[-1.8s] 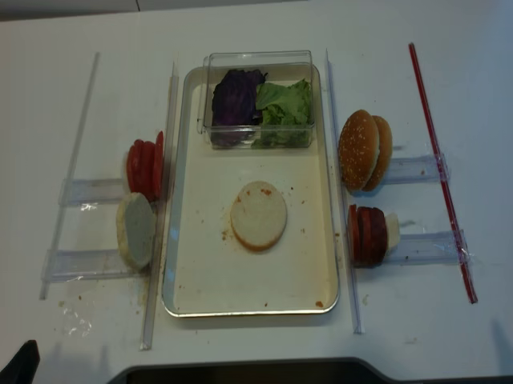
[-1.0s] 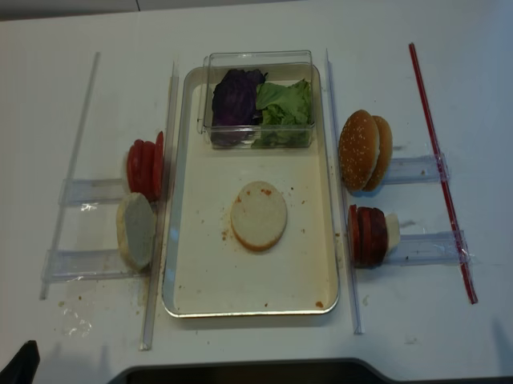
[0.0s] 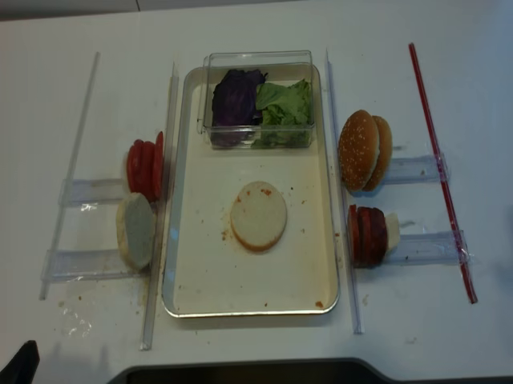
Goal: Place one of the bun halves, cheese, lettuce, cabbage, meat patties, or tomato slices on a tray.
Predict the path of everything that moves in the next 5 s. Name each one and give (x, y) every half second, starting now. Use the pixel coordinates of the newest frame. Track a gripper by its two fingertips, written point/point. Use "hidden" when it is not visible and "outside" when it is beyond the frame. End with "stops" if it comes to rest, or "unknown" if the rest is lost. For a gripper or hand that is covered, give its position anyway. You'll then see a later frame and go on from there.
right gripper: outside outside outside outside (303, 26)/(323, 10) (297, 44)/(317, 25) (293, 73)/(310, 56) (292, 92)/(308, 80) (287, 100)/(302, 85) (286, 107)/(300, 92) (285, 115)/(298, 98)

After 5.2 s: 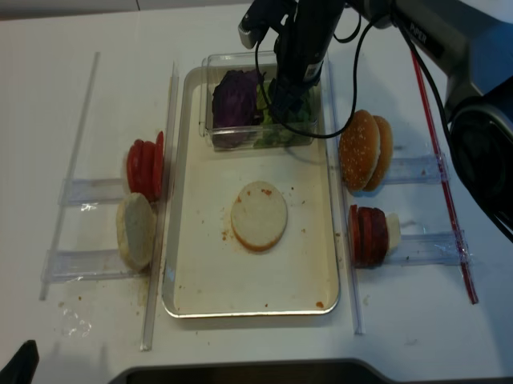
green lettuce leaf: (284, 104) (284, 104) (284, 103) (282, 76) (279, 49) (274, 48) (265, 101) (257, 166) (250, 181) (250, 180) (261, 203)
right gripper: (285, 118)/(297, 101) (286, 115)/(293, 106) (287, 112)/(291, 108) (285, 83)/(289, 79) (283, 54)/(287, 50) (277, 52)/(281, 48) (268, 107)/(272, 103) (263, 173)/(267, 169) (256, 190)/(260, 186) (256, 189)/(260, 185) (265, 214)/(269, 210)

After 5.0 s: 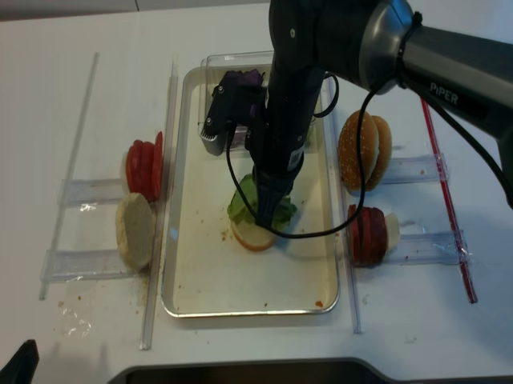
right gripper: (265, 214)/(269, 210) (262, 215)/(267, 209) (255, 213)/(269, 194) (244, 193)/(263, 178) (258, 145)/(290, 135) (305, 104)/(341, 96) (357, 71)/(394, 63) (410, 92)/(445, 85) (462, 112)/(496, 107) outside outside

